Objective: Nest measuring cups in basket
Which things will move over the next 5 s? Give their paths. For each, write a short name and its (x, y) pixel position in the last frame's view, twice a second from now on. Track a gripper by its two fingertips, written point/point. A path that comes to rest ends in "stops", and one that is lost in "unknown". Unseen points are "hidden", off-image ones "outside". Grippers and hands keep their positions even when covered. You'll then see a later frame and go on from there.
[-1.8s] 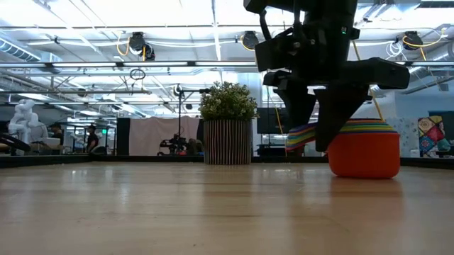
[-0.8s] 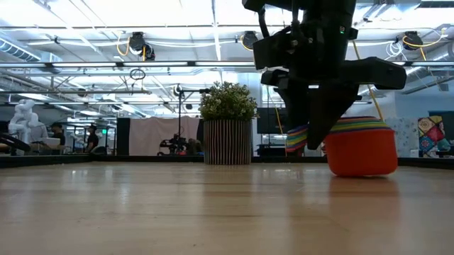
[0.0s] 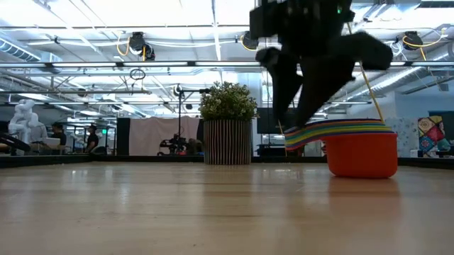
robot's right gripper: (295, 128)/(277, 121) (343, 98)/(318, 96) (399, 122)/(364, 119) (410, 150)/(375, 142) (397, 151)/(366, 143) (391, 151)/(366, 143) (385, 149)/(368, 144) (384, 149)/(372, 145) (388, 150)/(380, 148) (395, 151)/(395, 151) (394, 150)/(392, 149)

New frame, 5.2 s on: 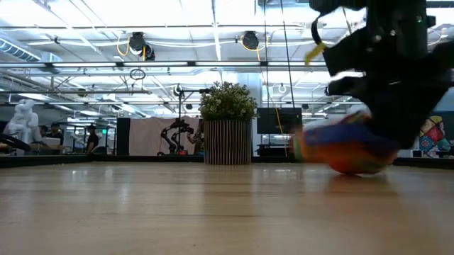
red measuring cup: (346, 152) (319, 147) stops
blue measuring cup: (341, 149) (320, 149) stops
yellow measuring cup: (340, 147) (321, 149) stops
green measuring cup: (340, 145) (323, 149) stops
teal measuring cup: (339, 143) (324, 150) stops
orange measuring cup: (337, 142) (326, 151) stops
purple measuring cup: (350, 136) (343, 168) stops
robot's left gripper: outside outside outside outside (121, 26)/(122, 21) (185, 50)/(190, 46) (204, 83)/(207, 83) (233, 105)/(236, 111) (246, 109)/(249, 113) (250, 104)/(253, 108) (251, 104)/(254, 108)
robot's right gripper: (401, 147)/(389, 146) (393, 139)/(368, 137) (350, 118)/(336, 111) (346, 116)/(330, 105) (343, 122)/(327, 100) (343, 97)/(339, 83) (349, 112)/(350, 106) (344, 124)/(346, 116) (339, 127)/(341, 118) (337, 131)/(336, 120) (331, 141)/(328, 127)

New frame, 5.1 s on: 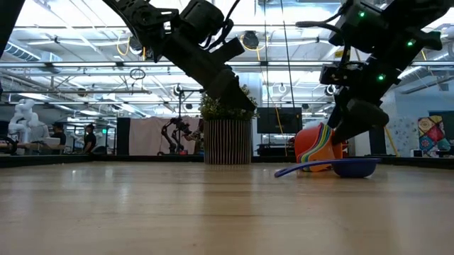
red measuring cup: (319, 147) (317, 147) (317, 147) (317, 147) (316, 146) (314, 145) (311, 146) (299, 145) (297, 138) (287, 128) (283, 140)
blue measuring cup: (320, 149) (316, 149) (316, 149) (316, 149) (318, 145) (318, 142) (316, 142) (303, 140) (301, 131) (288, 118) (284, 131)
yellow measuring cup: (321, 149) (318, 149) (318, 149) (318, 149) (320, 144) (320, 139) (320, 139) (308, 136) (304, 128) (289, 114) (285, 127)
green measuring cup: (323, 149) (319, 149) (319, 149) (319, 149) (322, 142) (324, 137) (324, 137) (313, 134) (306, 125) (290, 110) (286, 124)
teal measuring cup: (324, 150) (321, 150) (321, 150) (321, 150) (324, 141) (326, 135) (328, 135) (317, 131) (308, 123) (290, 107) (287, 120)
orange measuring cup: (326, 151) (322, 152) (322, 152) (322, 152) (325, 141) (329, 133) (330, 132) (321, 128) (310, 120) (291, 103) (291, 115)
robot's left gripper: (251, 104)/(254, 108) (251, 104)/(254, 108) (252, 103)/(256, 106) (254, 100)/(258, 103) (255, 99)/(258, 103) (255, 99)/(259, 102) (246, 130)/(250, 136) (270, 135)/(275, 140) (273, 136)/(277, 141) (268, 142)/(273, 147) (262, 148)/(267, 155)
robot's right gripper: (330, 141)/(327, 127) (326, 143)/(324, 132) (327, 144)/(324, 135) (326, 144)/(324, 136) (325, 142)/(324, 137) (326, 141)/(326, 141) (325, 141)/(324, 141) (315, 136)/(315, 136) (295, 131)/(295, 131) (276, 128)/(276, 127) (275, 130)/(274, 129)

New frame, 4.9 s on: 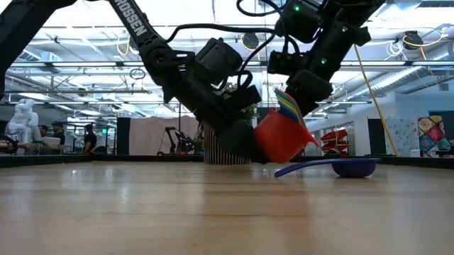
red measuring cup: (282, 137) (285, 153) (289, 153) (289, 153) (289, 153) (289, 153) (288, 153) (286, 153) stops
blue measuring cup: (284, 127) (280, 146) (285, 147) (285, 147) (285, 147) (285, 147) (285, 147) (281, 147) (277, 147) stops
yellow measuring cup: (286, 123) (280, 142) (285, 143) (285, 143) (285, 143) (285, 143) (285, 143) (281, 143) stops
green measuring cup: (287, 120) (280, 139) (285, 140) (285, 140) (285, 140) (285, 140) (285, 140) (282, 140) stops
teal measuring cup: (289, 116) (281, 135) (286, 136) (286, 136) (286, 136) (286, 136) (285, 136) (283, 136) (279, 137) stops
orange measuring cup: (290, 113) (295, 125) (289, 132) (289, 132) (289, 132) (289, 132) (289, 132) (287, 131) (283, 132) stops
robot's left gripper: (263, 147)/(268, 153) (262, 146)/(268, 152) (257, 148)/(262, 155) (244, 123)/(248, 127) (230, 94)/(231, 91) (212, 109)/(215, 106) (218, 119)/(224, 117) (230, 125)/(237, 122) (219, 139)/(225, 139) (228, 134)/(228, 132) (223, 143)/(223, 143)
robot's right gripper: (276, 130)/(275, 129) (266, 126)/(264, 126) (274, 137)/(273, 135) (282, 106)/(280, 105) (340, 108)/(335, 110) (338, 139)/(332, 138) (330, 150)/(326, 149) (313, 133)/(312, 133) (322, 141)/(321, 141) (316, 138)/(316, 138) (313, 152)/(313, 152)

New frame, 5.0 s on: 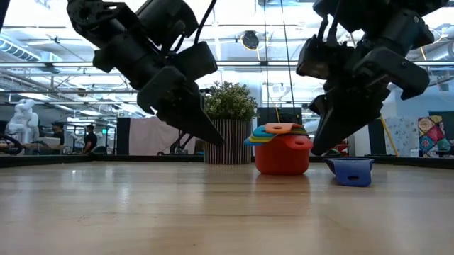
red measuring cup: (283, 154) (283, 154) (281, 154) (277, 154) (273, 154) stops
orange measuring cup: (283, 132) (283, 132) (280, 132) (274, 132) (268, 132) stops
purple measuring cup: (350, 171) (350, 171) (350, 171) (350, 171) (350, 171) (350, 171) (350, 171) (350, 171) (356, 166) (379, 170) (340, 125)
robot's left gripper: (223, 143)/(223, 143) (232, 172)/(232, 172) (244, 168)/(244, 168) (258, 152)/(258, 152) (259, 151)/(259, 151) (245, 164)/(245, 165) (231, 172)/(231, 172) (221, 152)/(221, 153) (220, 147)/(220, 148) (215, 100)/(215, 99) (199, 73)/(199, 71)
robot's right gripper: (313, 152)/(313, 152) (310, 150)/(310, 150) (311, 151)/(311, 151) (301, 157)/(301, 157) (278, 138)/(278, 138) (305, 149)/(305, 149) (346, 135)/(344, 135) (358, 151)/(357, 152) (352, 166)/(353, 169) (350, 169)/(350, 169) (312, 122)/(312, 122)

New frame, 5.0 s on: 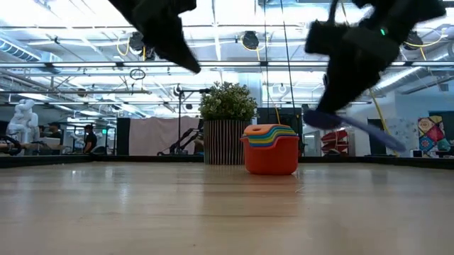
purple measuring cup: (340, 125) (295, 104) (284, 110) (282, 124) (282, 129) (282, 129) (282, 129) (282, 129) (280, 129) (277, 128) (275, 128)
robot's left gripper: (199, 73)/(199, 71) (202, 69)/(203, 68) (200, 67)/(201, 66) (198, 68)/(199, 67) (189, 81)/(190, 80) (178, 106)/(179, 104) (190, 85)/(193, 81) (177, 102)/(177, 101) (181, 93)/(181, 93) stops
robot's right gripper: (312, 122)/(312, 122) (278, 91)/(278, 91) (271, 114)/(271, 114) (267, 112)/(271, 115) (264, 110)/(276, 118) (297, 89)/(303, 91) (332, 104)/(330, 105) (318, 114)/(318, 114) (308, 139)/(308, 139) (295, 114)/(295, 114) (290, 120)/(290, 120)

